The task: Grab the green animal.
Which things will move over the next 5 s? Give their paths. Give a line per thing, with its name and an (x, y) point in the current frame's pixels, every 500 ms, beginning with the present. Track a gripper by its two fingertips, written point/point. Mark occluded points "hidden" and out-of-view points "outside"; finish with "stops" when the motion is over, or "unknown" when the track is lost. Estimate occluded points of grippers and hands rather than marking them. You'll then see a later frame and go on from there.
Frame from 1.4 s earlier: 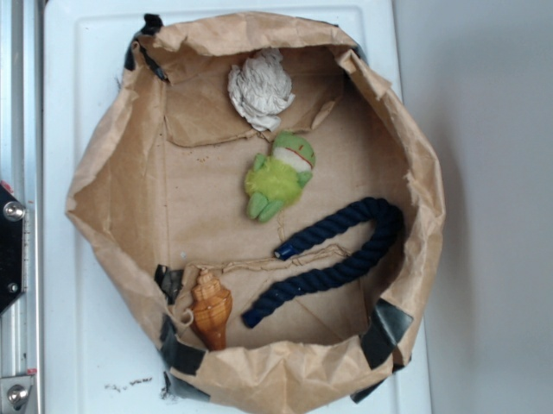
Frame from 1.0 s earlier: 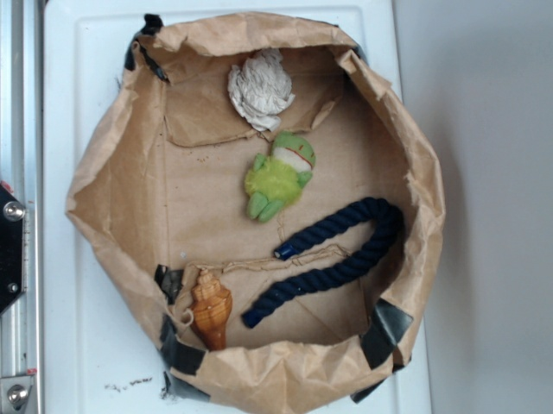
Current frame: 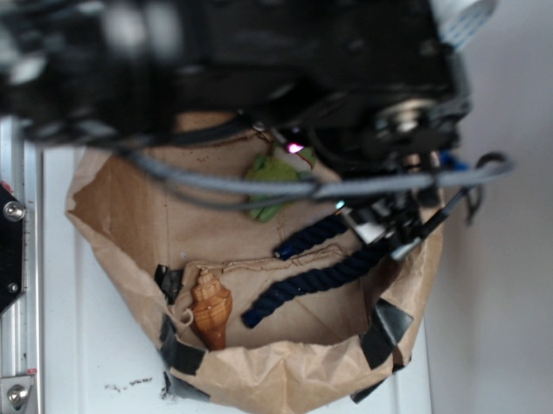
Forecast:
green plush frog: (279, 176) (279, 176) (279, 176) (282, 176) (295, 176) (307, 182) (318, 192) (311, 201) stops
black robot gripper: (296, 151)/(342, 206) (303, 147)/(346, 203) (251, 151)/(291, 210) (248, 163)/(283, 216) (280, 167)/(320, 216) (301, 169)/(336, 214) (317, 171)/(338, 209) (290, 172)/(316, 206) (257, 158)/(285, 208) (256, 156)/(279, 222) (268, 162)/(286, 230)

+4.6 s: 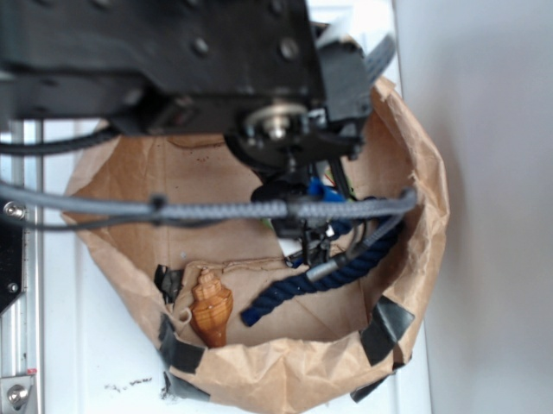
black robot gripper: (261, 158)/(282, 226) (270, 163)/(287, 231) (259, 166)/(273, 235) (248, 164)/(253, 238) (251, 166)/(255, 241) (257, 169)/(261, 240) (260, 175)/(263, 243) (274, 182)/(269, 249) (284, 184)/(277, 249) (294, 186)/(287, 244) (298, 191)/(291, 229)

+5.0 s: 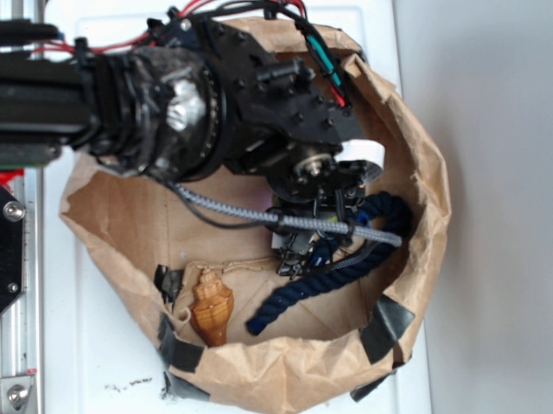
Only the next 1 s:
green plush frog: (318, 198) (283, 190) (251, 159)
black robot gripper: (298, 191)/(291, 229) (261, 183)/(253, 223) (219, 155)/(211, 202)

